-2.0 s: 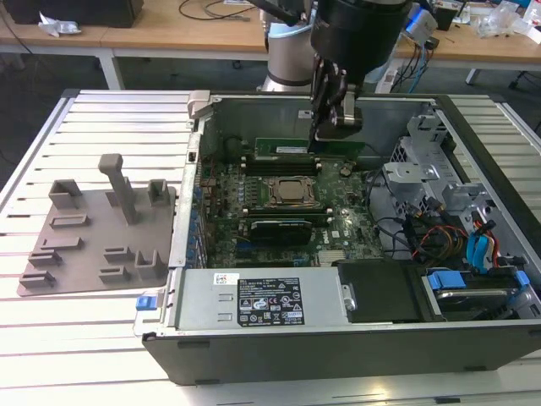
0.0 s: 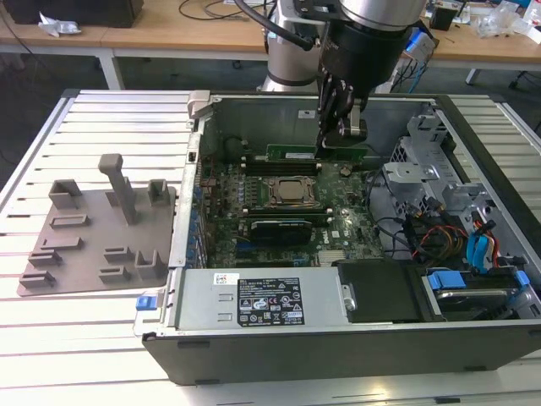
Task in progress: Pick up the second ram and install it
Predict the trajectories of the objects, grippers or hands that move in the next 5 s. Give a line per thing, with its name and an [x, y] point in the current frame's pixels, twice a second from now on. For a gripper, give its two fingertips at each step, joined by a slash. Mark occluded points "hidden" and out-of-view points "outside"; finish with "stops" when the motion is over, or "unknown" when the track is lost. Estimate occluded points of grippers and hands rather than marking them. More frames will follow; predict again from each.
green RAM stick: [317, 155] [315, 162] [313, 167] [312, 170] [312, 172] [311, 175] [310, 179] [309, 182] [306, 183] [304, 184] [302, 186]
robot gripper: [323, 157]/[323, 151] [321, 164]/[321, 158] [319, 170]/[320, 163] [318, 172]/[319, 166] [317, 175]/[318, 168] [316, 178]/[317, 171] [315, 181]/[316, 174] [314, 185]/[315, 178] [312, 185]/[312, 178] [309, 187]/[310, 180] [307, 188]/[308, 182]

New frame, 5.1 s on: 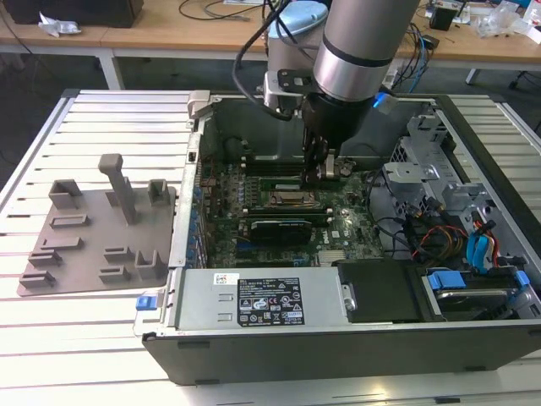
green RAM stick: [302, 186] [301, 188] [300, 189] [299, 191] [296, 194] [293, 198] [291, 203] [289, 206] stops
robot gripper: [307, 189]/[308, 182] [306, 190]/[307, 184] [305, 192]/[306, 186] [304, 193]/[305, 187] [301, 197]/[302, 191] [298, 200]/[298, 195] [295, 205]/[296, 199] [293, 207]/[294, 201] [294, 208]/[295, 202] [294, 208]/[295, 202] [295, 203]/[295, 197]

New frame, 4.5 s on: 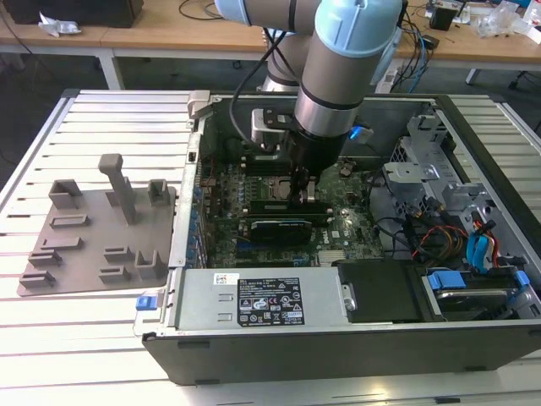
robot gripper: [294, 208]/[295, 202] [295, 203]/[295, 197] [295, 199]/[296, 192] [295, 194]/[296, 186] [296, 190]/[297, 181] [303, 191]/[304, 184] [313, 194]/[314, 188] [315, 196]/[316, 191] [307, 198]/[308, 193] [298, 200]/[299, 196] [290, 202]/[291, 198]

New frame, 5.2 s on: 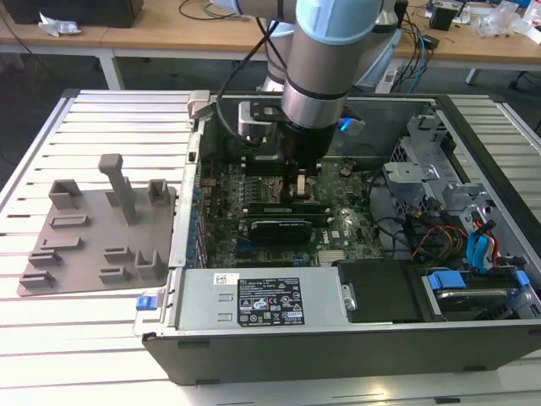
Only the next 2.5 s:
robot gripper: [287, 203]/[287, 199] [275, 204]/[276, 200] [263, 205]/[264, 201] [266, 201]/[267, 197] [278, 194]/[279, 190] [291, 187]/[292, 183]

